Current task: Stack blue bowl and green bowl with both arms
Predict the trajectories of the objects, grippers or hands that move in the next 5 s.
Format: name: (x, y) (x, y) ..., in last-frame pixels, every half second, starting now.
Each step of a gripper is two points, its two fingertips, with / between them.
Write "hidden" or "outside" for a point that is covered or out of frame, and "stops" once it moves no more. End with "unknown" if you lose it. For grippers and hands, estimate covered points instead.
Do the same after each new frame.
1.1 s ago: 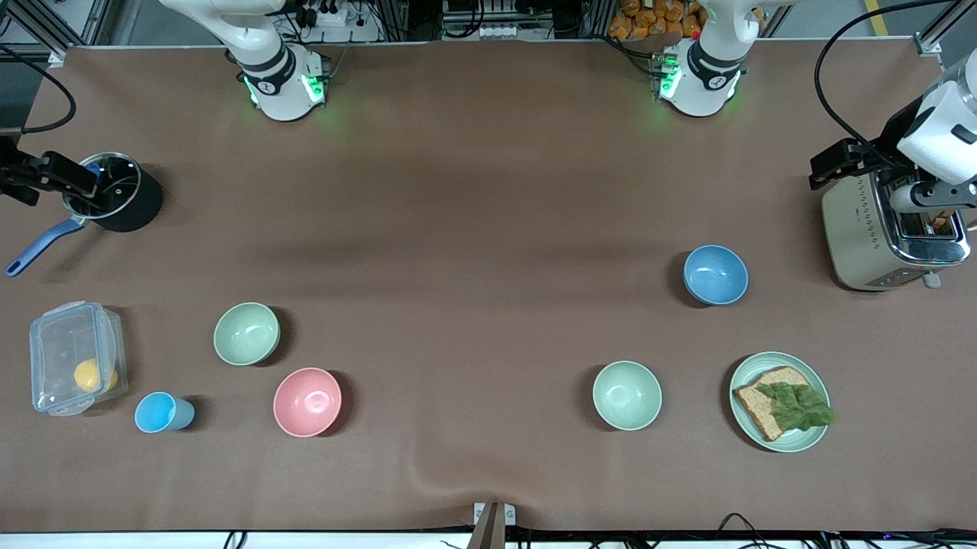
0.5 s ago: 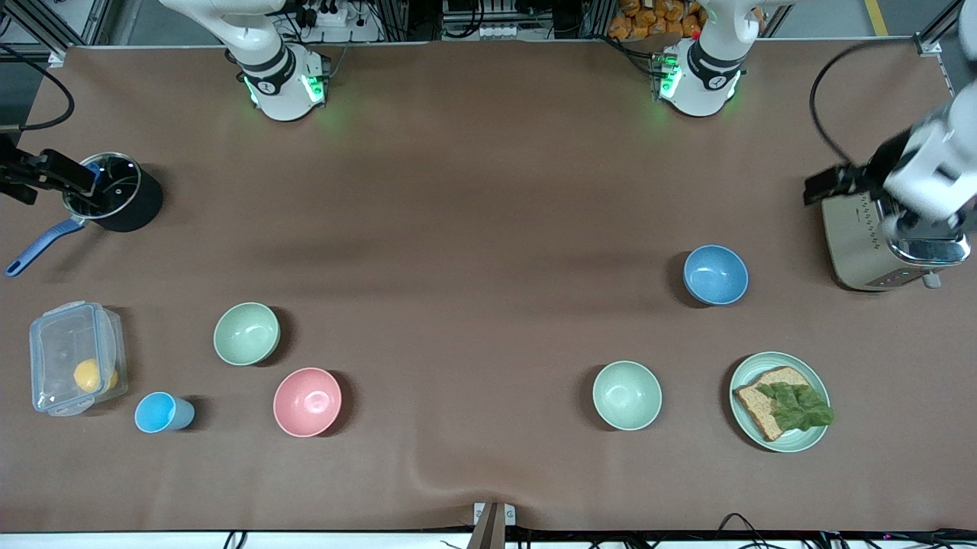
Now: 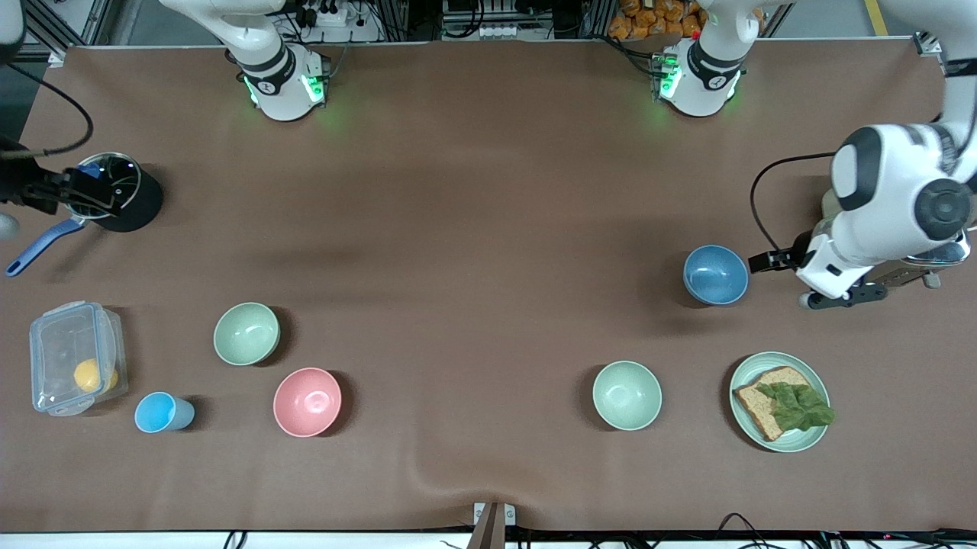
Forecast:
blue bowl: (716, 274) (716, 274) (716, 274) (718, 277) (720, 279) (722, 281) (708, 284) (670, 279) (629, 270) (571, 258) (499, 279)
green bowl: (246, 334) (246, 334) (246, 334) (250, 336) (254, 339) (258, 342) (308, 328) (423, 316) (466, 305) stops
robot's left gripper: (754, 270)/(799, 263) (733, 271)/(772, 265) (735, 271)/(756, 268) (738, 273)/(753, 270) (745, 273)/(747, 273) (750, 278)/(752, 277) (737, 281)/(739, 281) (700, 278)/(702, 278) (661, 271)/(663, 270) (604, 255)/(606, 255) (530, 275)/(532, 274)
robot's right gripper: (61, 210)/(119, 212) (92, 240)/(144, 242) (150, 308)/(192, 313) (193, 322)/(229, 333) (215, 326)/(227, 330) (232, 330)/(234, 331) (286, 315)/(288, 316) (399, 300)/(401, 301) (452, 283)/(454, 285) (424, 281)/(439, 297) (402, 285)/(414, 324)

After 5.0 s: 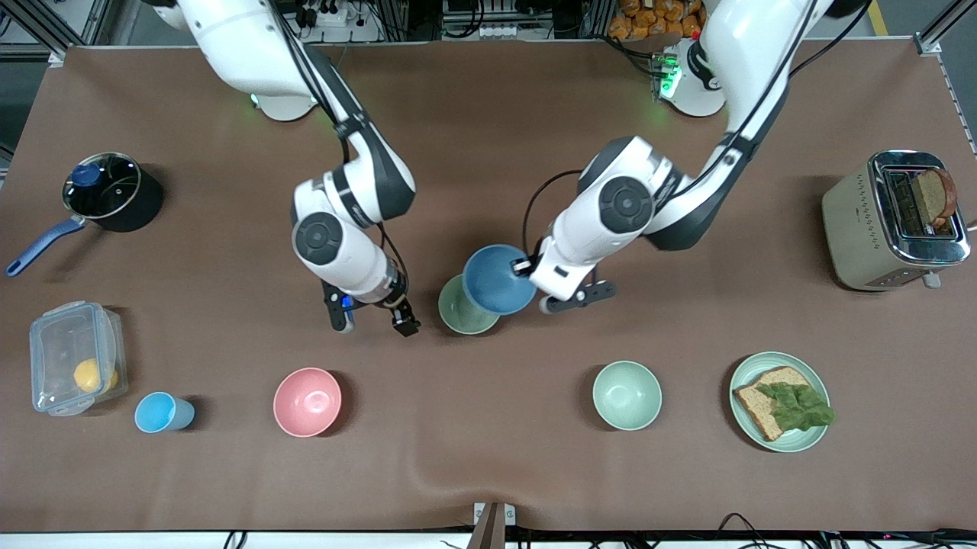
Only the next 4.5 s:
blue bowl: (499, 279) (473, 303) (469, 303) (464, 297) (466, 300) (471, 300) stops
robot's left gripper: (530, 275)/(532, 274) (503, 299)/(505, 298) (496, 299)/(498, 299) (491, 295)/(493, 294) (494, 295)/(496, 295) (489, 297)/(501, 294) (477, 306)/(515, 297) (535, 319)/(578, 303) (701, 276)/(752, 260) (780, 241)/(838, 233)
robot's right gripper: (402, 285)/(414, 324) (417, 297)/(425, 334) (414, 299)/(419, 337) (415, 298)/(420, 336) (421, 297)/(427, 335) (431, 297)/(437, 334) (431, 300)/(437, 338) (374, 305)/(387, 343) (269, 309)/(293, 342) (141, 275)/(181, 287)

